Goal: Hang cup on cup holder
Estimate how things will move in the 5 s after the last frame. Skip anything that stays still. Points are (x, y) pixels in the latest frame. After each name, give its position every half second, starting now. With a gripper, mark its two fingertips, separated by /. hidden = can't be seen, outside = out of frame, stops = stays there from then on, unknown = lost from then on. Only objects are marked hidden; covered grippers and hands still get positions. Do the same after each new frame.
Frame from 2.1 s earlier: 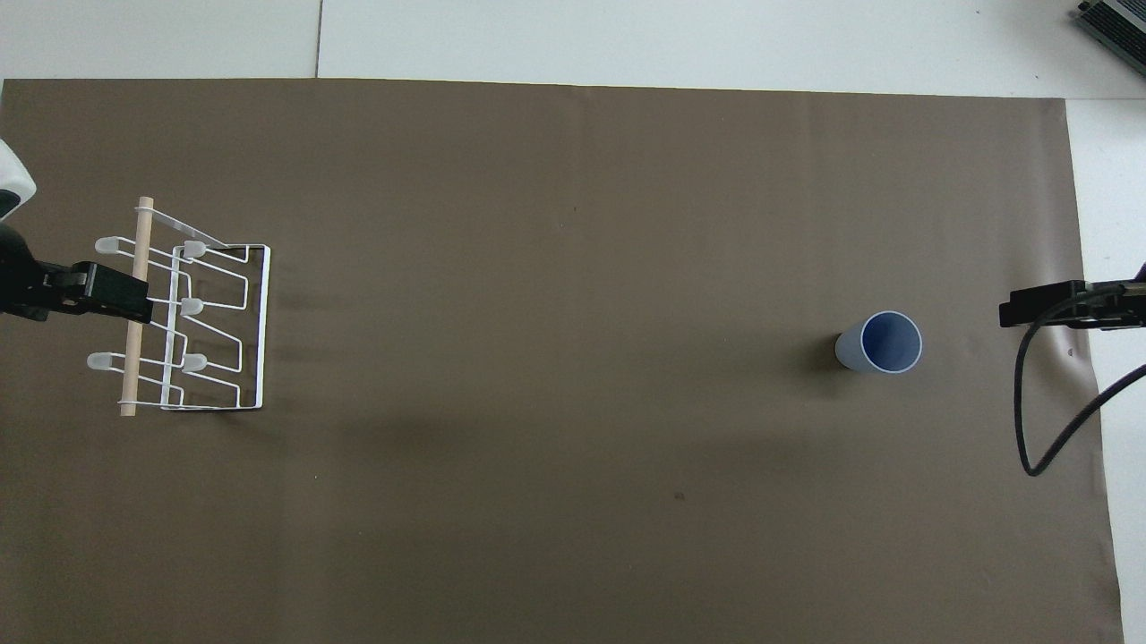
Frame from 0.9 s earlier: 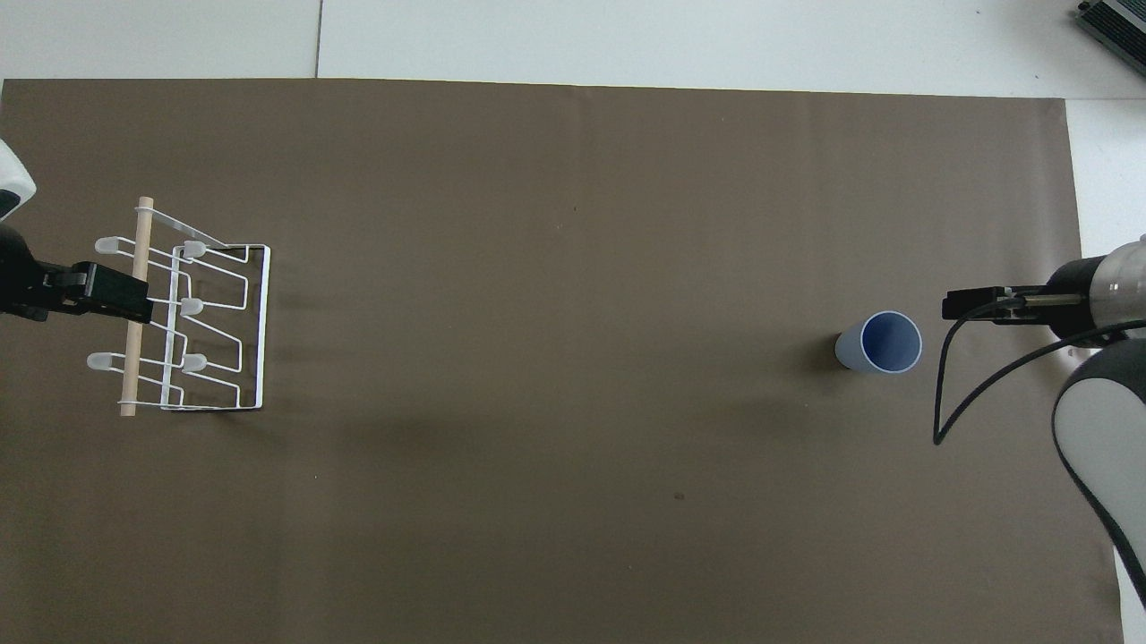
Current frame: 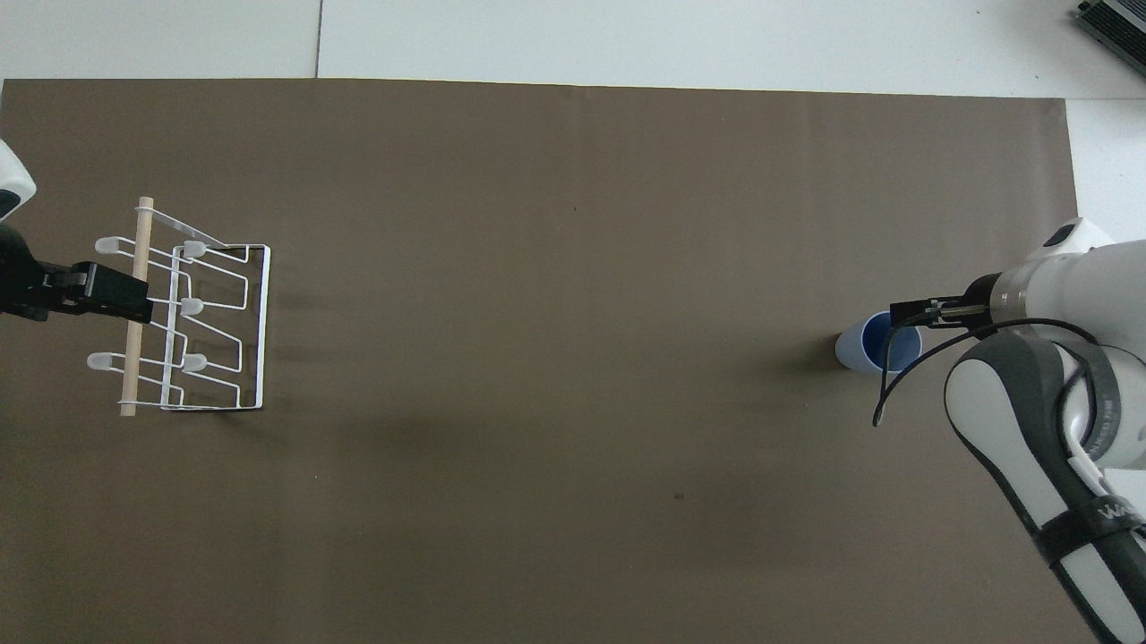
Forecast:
blue plastic cup: (879, 343) (879, 343) (879, 343) (879, 342) (885, 329) (883, 306) (831, 295) (741, 297) (588, 310) (418, 326) (356, 334)
robot's left gripper: (142, 312)/(43, 310) (142, 312)/(43, 310) (142, 312)/(43, 310) (142, 312)/(43, 310) (142, 312)/(43, 310) (142, 312)/(43, 310) (142, 312)/(43, 310) (144, 313)/(45, 310) (194, 310)/(107, 319) (234, 248)/(191, 330) (235, 255)/(223, 361)
robot's right gripper: (960, 314)/(892, 316) (946, 331)/(880, 334) (937, 338)/(873, 344) (914, 340)/(889, 342) (906, 331)/(903, 331) (926, 302)/(922, 302) (894, 294)/(890, 294) (756, 303)/(753, 303) (593, 309)/(590, 309) (458, 332)/(454, 332) (404, 350)/(400, 348)

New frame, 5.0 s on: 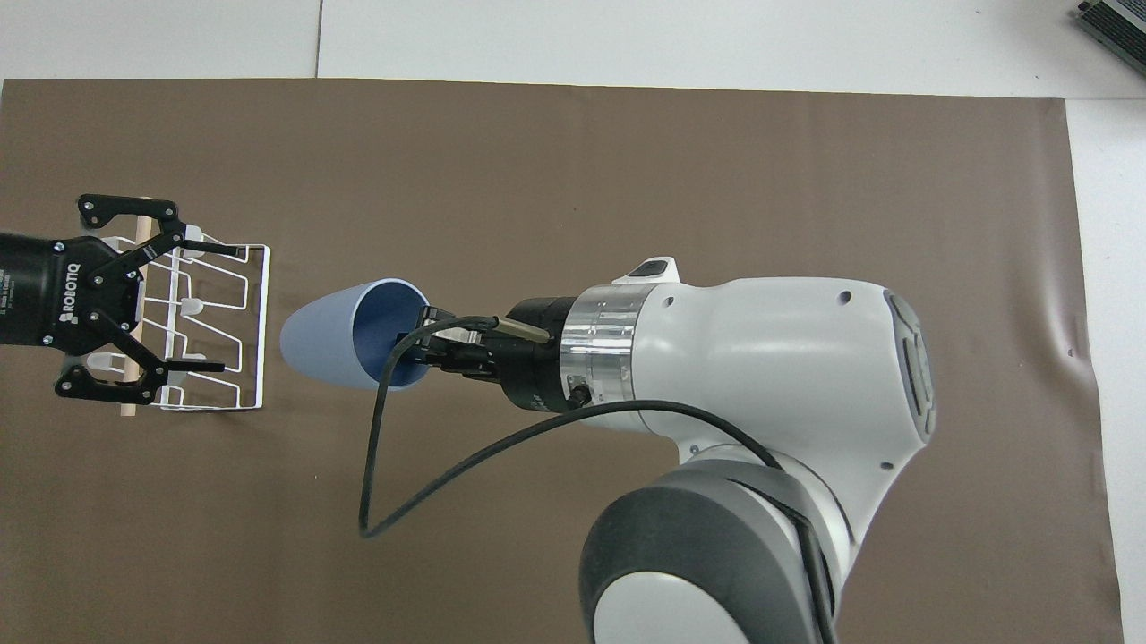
blue plastic cup: (356, 334) (346, 331) (346, 331) (346, 331) (346, 336) (346, 336) (331, 335) (295, 307) (219, 276) (167, 237) (142, 205)
robot's left gripper: (235, 255)/(223, 361) (248, 262)/(238, 375) (308, 290)/(295, 398) (339, 292)/(328, 399) (334, 298)/(328, 380) (333, 299)/(327, 382) (318, 294)/(313, 373) (280, 259)/(276, 332) (201, 224)/(177, 291) (138, 175)/(92, 233) (124, 133)/(61, 173)
robot's right gripper: (405, 350)/(400, 348) (393, 348)/(389, 346) (393, 349)/(389, 347) (394, 349)/(389, 347) (392, 352)/(387, 351) (406, 354)/(378, 342) (441, 364)/(361, 329) (477, 329)/(391, 319) (548, 252)/(464, 261) (597, 228)/(514, 247) (681, 226)/(606, 263)

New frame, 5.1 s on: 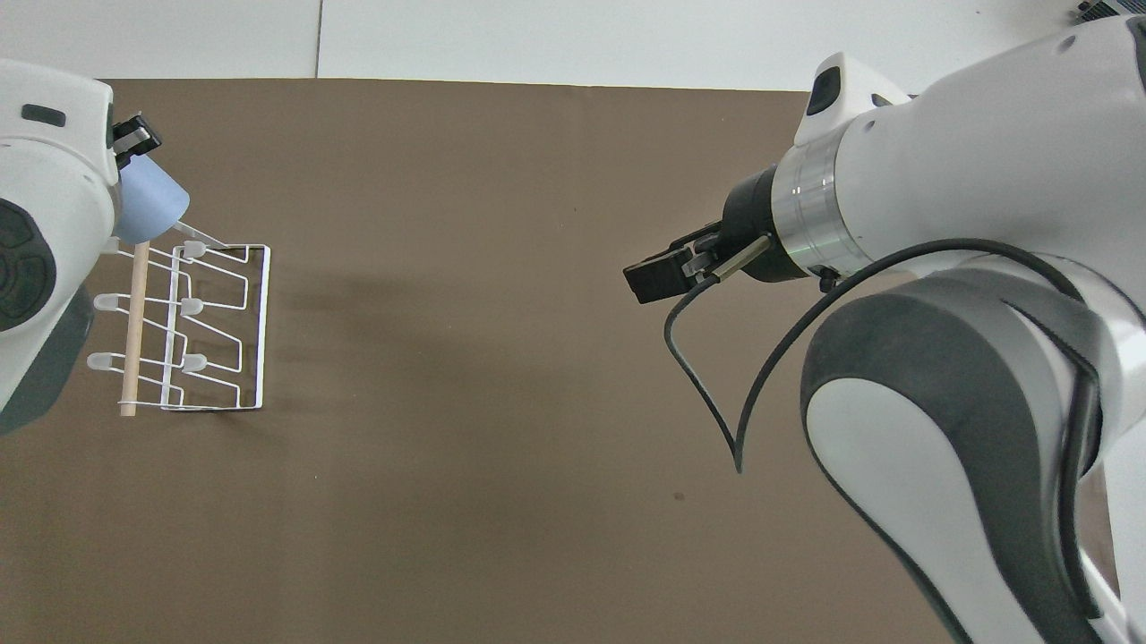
blue plastic cup: (138, 197) (166, 215) (186, 232) (192, 245) (195, 253) (211, 257) (224, 260) stops
robot's left gripper: (122, 134)/(55, 168) (159, 163)/(96, 192) (178, 178)/(117, 206) (184, 190)/(124, 217) (183, 199)/(126, 227) (194, 195)/(118, 232) (184, 166)/(113, 213) (178, 129)/(118, 194) (167, 185)/(80, 234) (166, 277)/(66, 294) (116, 310)/(6, 305)
robot's right gripper: (708, 236)/(633, 276) (854, 245)/(772, 298) (1019, 226)/(935, 268) (1091, 223)/(1001, 251) (1087, 255)/(995, 275) (1081, 283)/(990, 303) (1098, 271)/(1003, 285) (1094, 275)/(999, 290) (1085, 293)/(992, 291) (1076, 301)/(985, 297) (1076, 301)/(985, 297)

